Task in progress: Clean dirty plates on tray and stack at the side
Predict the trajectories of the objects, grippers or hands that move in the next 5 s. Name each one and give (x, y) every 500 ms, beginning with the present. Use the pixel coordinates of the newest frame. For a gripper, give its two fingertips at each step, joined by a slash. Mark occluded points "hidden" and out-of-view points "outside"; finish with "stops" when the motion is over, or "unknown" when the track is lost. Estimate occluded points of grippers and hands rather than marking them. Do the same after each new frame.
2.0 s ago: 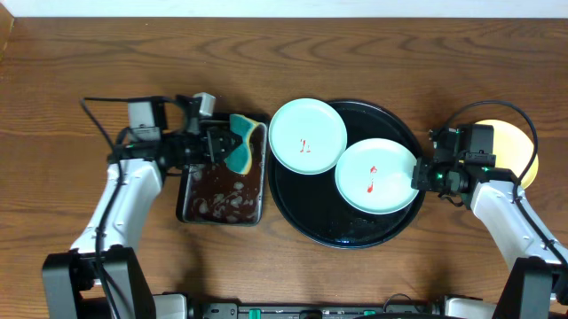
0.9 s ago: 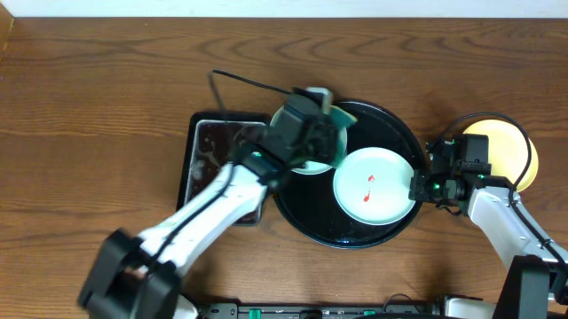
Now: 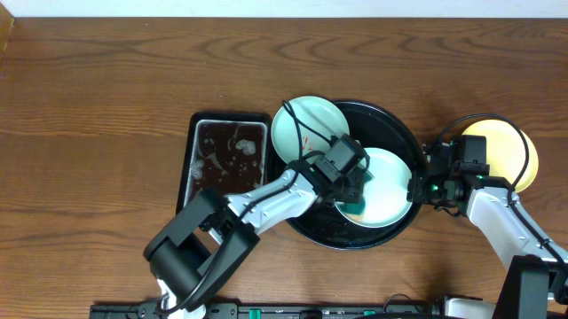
green and yellow sponge: (356, 192) (376, 160) (371, 178) (358, 165) (381, 183) (353, 176) (305, 173) (243, 172) (231, 171) stops
pale green plate: (374, 187) (373, 187) (374, 187) (373, 187) (374, 187) (373, 187) (373, 187) (373, 187) (369, 182) (377, 166) (380, 147)
robot's left gripper: (363, 186)/(365, 187) (386, 156)/(388, 156) (376, 176)/(378, 176) (372, 166)/(374, 166) (390, 180)/(392, 180) (357, 176)/(359, 176) (296, 157)/(298, 157) (232, 156)/(234, 155) stops
robot's right gripper: (411, 186)/(411, 186) (411, 186)/(411, 186) (411, 188)/(411, 188) (411, 187)/(411, 187) (411, 187)/(411, 187) (411, 187)/(411, 187) (407, 176)/(418, 178) (401, 164)/(416, 165) (398, 170)/(398, 170) (417, 152)/(417, 152) (421, 133)/(421, 133)

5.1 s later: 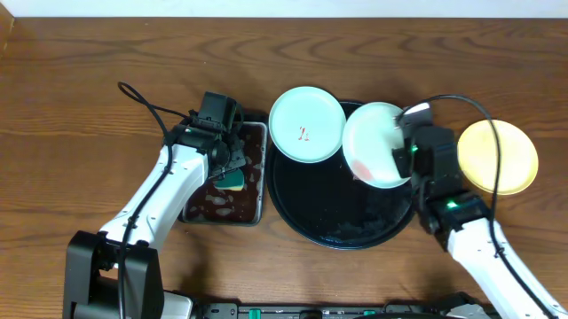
green and yellow sponge: (231, 170) (231, 170) (231, 170) (231, 170) (231, 170) (231, 170) (231, 170) (231, 170) (231, 169) (233, 164) (235, 160)
pale green plate: (379, 144) (369, 138) (372, 134) (411, 132) (499, 132) (498, 145) (498, 155) stops
pale green plate: (307, 124) (307, 124) (307, 124) (307, 124) (307, 124) (307, 124) (307, 124) (307, 124) (309, 126) (321, 138) (333, 150)
robot's left gripper: (232, 154)/(234, 153) (232, 154)/(234, 153) (232, 154)/(234, 153) (232, 154)/(234, 153) (232, 154)/(234, 153) (232, 154)/(234, 153) (232, 154)/(234, 153) (232, 154)/(234, 153) (232, 154)/(234, 153) (232, 151)/(235, 150) (235, 140)/(237, 140)
robot's right gripper: (416, 128)/(416, 128) (395, 123)/(395, 123) (400, 121)/(400, 121) (454, 131)/(454, 131) (528, 165)/(528, 165) (532, 174)/(536, 187) (478, 132)/(493, 148) (384, 101)/(410, 97) (335, 120)/(352, 113) (342, 120)/(342, 120) (370, 132)/(370, 132)

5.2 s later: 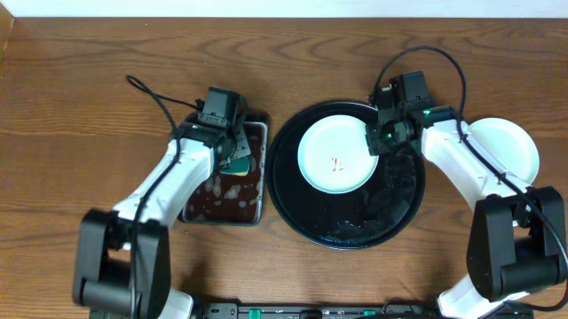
green and yellow sponge: (236, 158) (234, 161) (232, 165) (233, 169) (231, 171) (229, 172) (229, 172) (229, 172) (229, 173) (232, 152) (239, 139)
robot's left gripper: (238, 140)/(240, 140) (238, 153)/(241, 153) (225, 151)/(252, 148) (232, 169)/(249, 167) (230, 172)/(246, 170) (226, 158)/(252, 155) (229, 160)/(246, 158) (233, 161)/(239, 161) (234, 162)/(236, 162) (238, 137)/(240, 136) (243, 127)/(245, 127)
robot's right gripper: (374, 140)/(374, 140) (374, 142)/(374, 142) (374, 142)/(374, 142) (374, 143)/(374, 143) (374, 143)/(374, 143) (374, 142)/(374, 142) (374, 143)/(374, 143) (374, 143)/(374, 143) (375, 144)/(375, 144) (377, 148)/(377, 148) (374, 156)/(374, 156)

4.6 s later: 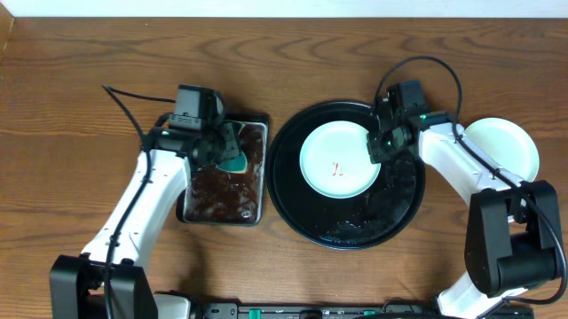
green and yellow sponge: (233, 149) (240, 137) (245, 121) (235, 106) (232, 105) (232, 106) (239, 120) (248, 139) (276, 153) (339, 155) (336, 148)
robot's left gripper: (238, 136)/(240, 135) (244, 126)/(246, 126) (249, 109)/(250, 110) (236, 98)/(237, 98) (232, 98)/(233, 98) (232, 98)/(233, 99) (232, 99)/(233, 99) (254, 129)/(255, 129) (280, 140)/(282, 140) (353, 146)/(355, 147) (340, 160)/(342, 160)

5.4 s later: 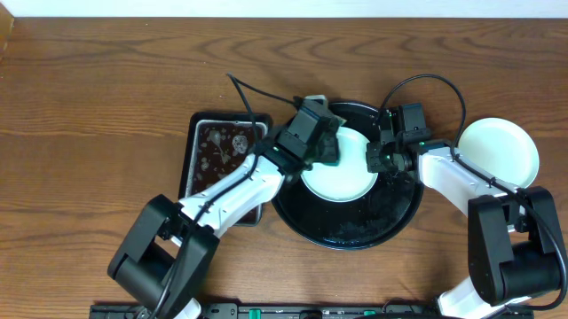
green and yellow sponge: (329, 141) (301, 145) (272, 150) (249, 154) (244, 160) (240, 165) (237, 169) stops
pale green plate: (339, 164) (339, 164) (338, 164) (340, 160) (349, 142) (359, 124) (368, 108) (373, 101) (406, 107) (459, 125) (503, 149)
robot's left gripper: (341, 134)/(343, 134) (341, 151)/(343, 151) (316, 144)/(318, 144) (244, 146)/(247, 145) (239, 155)/(247, 155) (228, 159)/(253, 160) stops
robot's right gripper: (373, 156)/(373, 156) (373, 156)/(373, 156) (369, 159)/(375, 158) (372, 158)/(372, 158) (391, 140)/(391, 140) (400, 115)/(400, 115) (396, 101)/(396, 101) (401, 97)/(401, 97) (425, 105)/(425, 105) (502, 144)/(502, 144) (530, 171)/(536, 185)

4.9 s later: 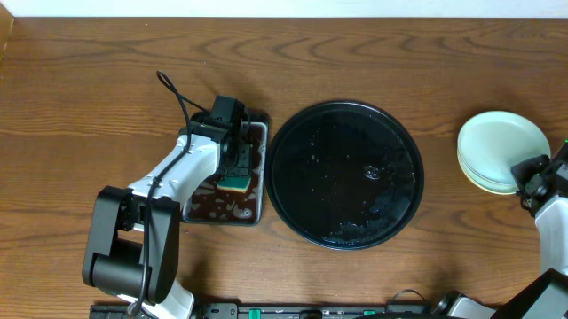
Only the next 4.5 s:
robot's left gripper: (228, 159)/(252, 161) (225, 158)/(254, 160) (191, 171)/(224, 163) (174, 174)/(209, 166) (163, 180)/(202, 175) stops
robot's right gripper: (531, 178)/(532, 178) (498, 130)/(519, 160) (401, 154)/(439, 158) (419, 157)/(464, 157) (420, 184)/(467, 184) (417, 202)/(462, 202) (424, 177)/(477, 172) (419, 178)/(470, 172) (415, 183)/(464, 179) (415, 183)/(464, 179)

